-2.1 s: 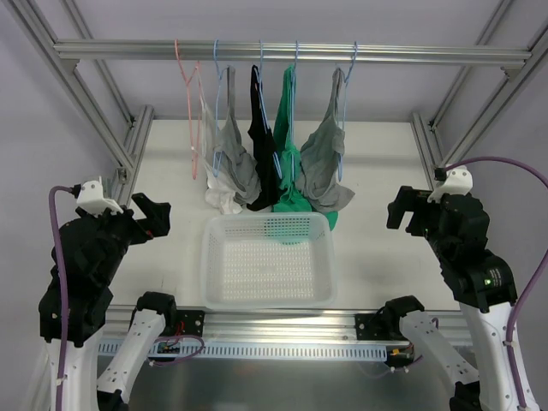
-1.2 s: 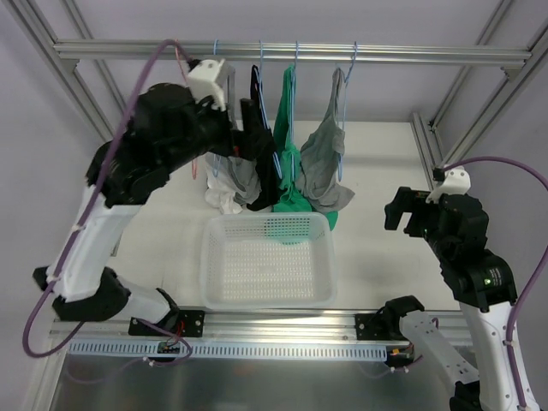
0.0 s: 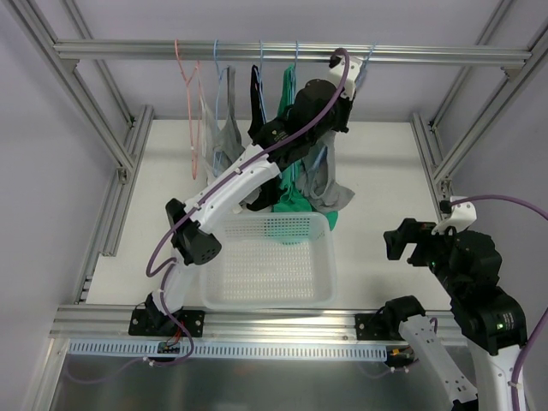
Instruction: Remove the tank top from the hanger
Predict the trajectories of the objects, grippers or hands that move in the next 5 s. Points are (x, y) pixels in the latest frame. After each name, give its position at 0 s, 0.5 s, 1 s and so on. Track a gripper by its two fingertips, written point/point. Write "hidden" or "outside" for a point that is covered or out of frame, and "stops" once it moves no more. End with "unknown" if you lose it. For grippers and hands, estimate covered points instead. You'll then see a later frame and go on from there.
grey tank top: (327, 163) (336, 159) (337, 163) (336, 176) (326, 183) (325, 189) (330, 187) (354, 182) (363, 189) (359, 218) (358, 222)
light blue wire hanger: (342, 114) (354, 110) (360, 118) (343, 153) (322, 162) (323, 168) (329, 168) (355, 163) (407, 113) (428, 91) (367, 98)
robot's left gripper: (351, 106)/(352, 106) (359, 99)/(360, 99) (363, 110)/(363, 110) (342, 149)/(343, 149) (321, 156)/(322, 156) (325, 163)/(325, 164) (329, 163)/(330, 164) (336, 173)/(336, 173) (390, 130)/(390, 131) (425, 105)/(425, 105) (345, 132)/(346, 132)
robot's right gripper: (387, 233)/(421, 233) (383, 236)/(417, 237) (386, 234)/(420, 236) (390, 221)/(426, 222) (371, 193)/(394, 186) (364, 150)/(383, 145) (378, 148)/(378, 148) (448, 140)/(448, 140) (441, 176)/(441, 176) (440, 200)/(440, 200) (403, 206)/(415, 218)

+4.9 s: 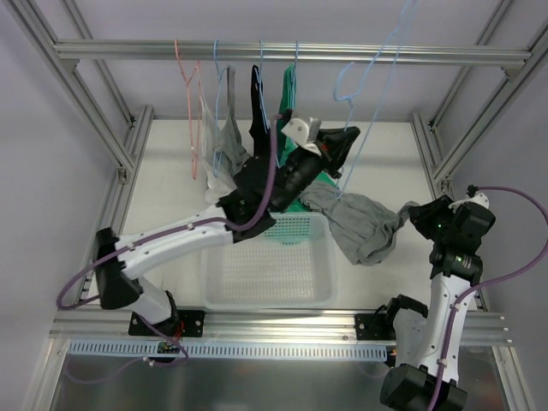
grey tank top: (358, 222) (360, 223) (360, 223) (360, 223) (360, 223) (360, 223) (360, 223) (360, 223) (360, 223) (366, 215) (390, 193)
light blue wire hanger: (370, 92) (352, 133) (344, 135) (329, 114) (331, 114) (338, 113) (336, 114) (348, 110) (333, 111) (327, 111) (344, 112)
robot's left gripper: (358, 127)/(358, 127) (334, 162)/(335, 162) (347, 134)/(348, 134) (326, 115)/(327, 115) (327, 110)/(328, 110) (333, 112)/(336, 113) (325, 115)/(361, 124) (302, 141)/(338, 158) (229, 177)/(261, 194) (188, 198)/(219, 210) (172, 204)/(208, 212)
robot's right gripper: (411, 208)/(415, 213) (398, 201)/(417, 219) (399, 198)/(419, 216) (399, 197)/(419, 215) (396, 197)/(417, 214) (388, 192)/(407, 206) (371, 193)/(388, 205) (337, 200)/(361, 202) (342, 222)/(358, 223) (376, 201)/(376, 201) (413, 161)/(413, 161)

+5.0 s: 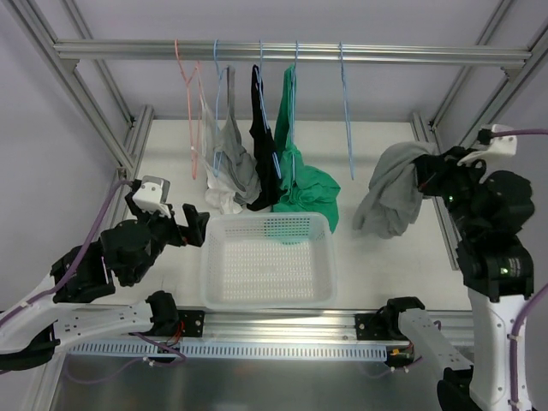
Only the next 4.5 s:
grey tank top: (392, 191) (380, 182) (326, 193) (279, 227) (271, 250) (267, 261) stops
light blue wire hanger: (346, 112) (320, 111) (338, 112) (326, 112) (322, 111) (335, 112) (325, 112) (337, 112) (337, 112) (327, 111)
robot's left gripper: (172, 204)/(208, 212) (140, 210)/(177, 210) (132, 211)/(168, 203) (133, 213)/(168, 204) (131, 214)/(166, 202) (131, 214)/(165, 200) (122, 217)/(156, 201) (137, 220)/(171, 209) (140, 226)/(173, 216) (137, 228)/(171, 217)
robot's right gripper: (419, 154)/(419, 154) (419, 126)/(419, 126) (339, 156)/(339, 156) (293, 184)/(293, 184) (273, 223)/(273, 223) (269, 258)/(271, 256) (286, 224)/(308, 211) (379, 197)/(414, 198) (395, 208)/(433, 212) (384, 209)/(419, 212)

